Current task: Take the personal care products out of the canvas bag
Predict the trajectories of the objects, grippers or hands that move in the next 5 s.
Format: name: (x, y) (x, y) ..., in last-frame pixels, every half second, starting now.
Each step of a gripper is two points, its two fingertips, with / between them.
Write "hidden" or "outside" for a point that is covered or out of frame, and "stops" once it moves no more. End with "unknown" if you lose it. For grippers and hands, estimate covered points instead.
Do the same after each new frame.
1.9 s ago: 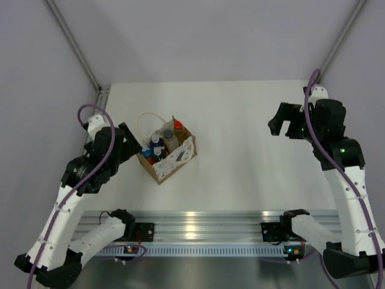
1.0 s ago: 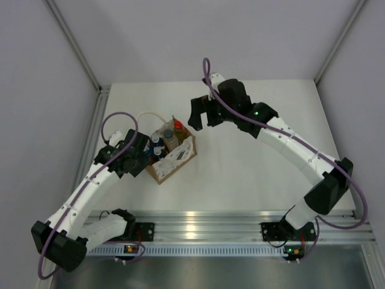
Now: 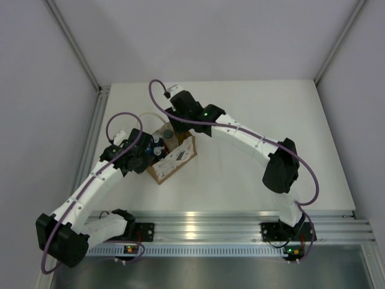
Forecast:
yellow bottle with red cap: (180, 137) (180, 137) (180, 137) (180, 137) (181, 135) (182, 128) (181, 131) (180, 137) stops
right gripper: (174, 130)/(185, 130) (176, 131)/(183, 131) (176, 131)/(183, 131) (176, 131)/(183, 131) (177, 128)/(184, 128) (179, 118)/(186, 118) (190, 108)/(196, 109) (198, 104)/(204, 105) (176, 124)/(187, 124) (175, 131)/(185, 129) (176, 131)/(183, 129)

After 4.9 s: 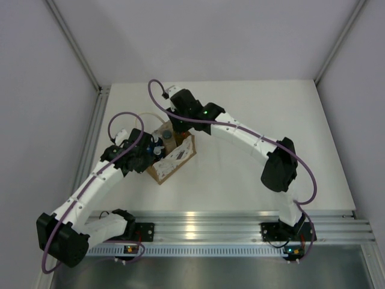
yellow bottle with red cap: (180, 137) (180, 137) (180, 130) (185, 112) (202, 115) (218, 117) stops
right gripper: (176, 131)/(183, 129) (176, 130)/(183, 129) (176, 122)/(183, 122) (184, 102)/(192, 104) (200, 105)/(207, 106) (216, 108)/(223, 109) (219, 107)/(227, 108) (205, 108)/(216, 107) (177, 127)/(188, 124) (169, 136)/(181, 134) (164, 144)/(174, 143)

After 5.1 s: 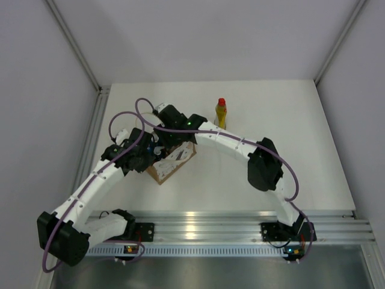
clear bottle with dark cap: hidden hidden (175, 142) hidden hidden (263, 93) (253, 106) (246, 114) (244, 117) stops
right gripper: (164, 144)/(174, 143) (166, 143)/(175, 142) (168, 141)/(177, 140) (178, 129)/(188, 128) (194, 110)/(204, 111) (247, 93)/(258, 94) (248, 101)/(259, 102) (242, 109)/(252, 110) (234, 111)/(249, 111) (210, 107)/(225, 107) (165, 139)/(177, 136)

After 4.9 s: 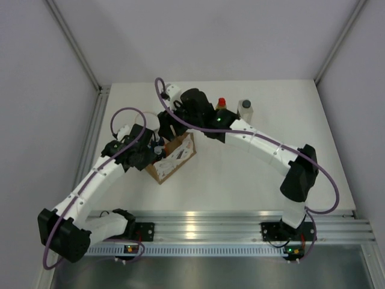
left gripper: (150, 159)/(149, 152) (146, 158)/(142, 147) (141, 160)/(137, 149) (136, 161)/(132, 152) stops
right gripper: (165, 138)/(177, 135) (159, 143)/(171, 142) (157, 147)/(168, 146) (154, 150)/(165, 150) (155, 151)/(165, 151) (155, 153)/(165, 152) (155, 153)/(165, 152) (155, 151)/(164, 151) stops

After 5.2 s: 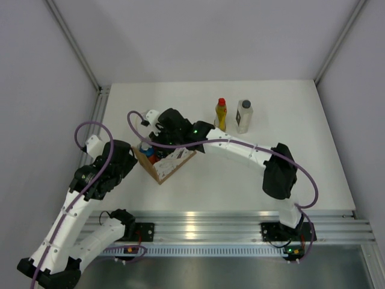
orange pump bottle with navy top: (161, 157) (164, 144) (172, 129) (192, 120) (221, 122) (239, 131) stops
left gripper: (137, 161)/(132, 152) (137, 161)/(133, 152) (138, 161)/(134, 151) (139, 161)/(135, 151) (140, 162)/(136, 152) (143, 163)/(139, 153) (147, 161)/(142, 153) (148, 160)/(143, 152) stops
right gripper: (156, 150)/(163, 149) (159, 135)/(166, 134) (168, 117)/(175, 117) (188, 107)/(195, 108) (218, 109)/(225, 110) (237, 119)/(245, 121) (234, 120)/(244, 121) (194, 117)/(203, 123) (163, 133)/(172, 137) (154, 141)/(166, 144) (154, 140)/(164, 142)

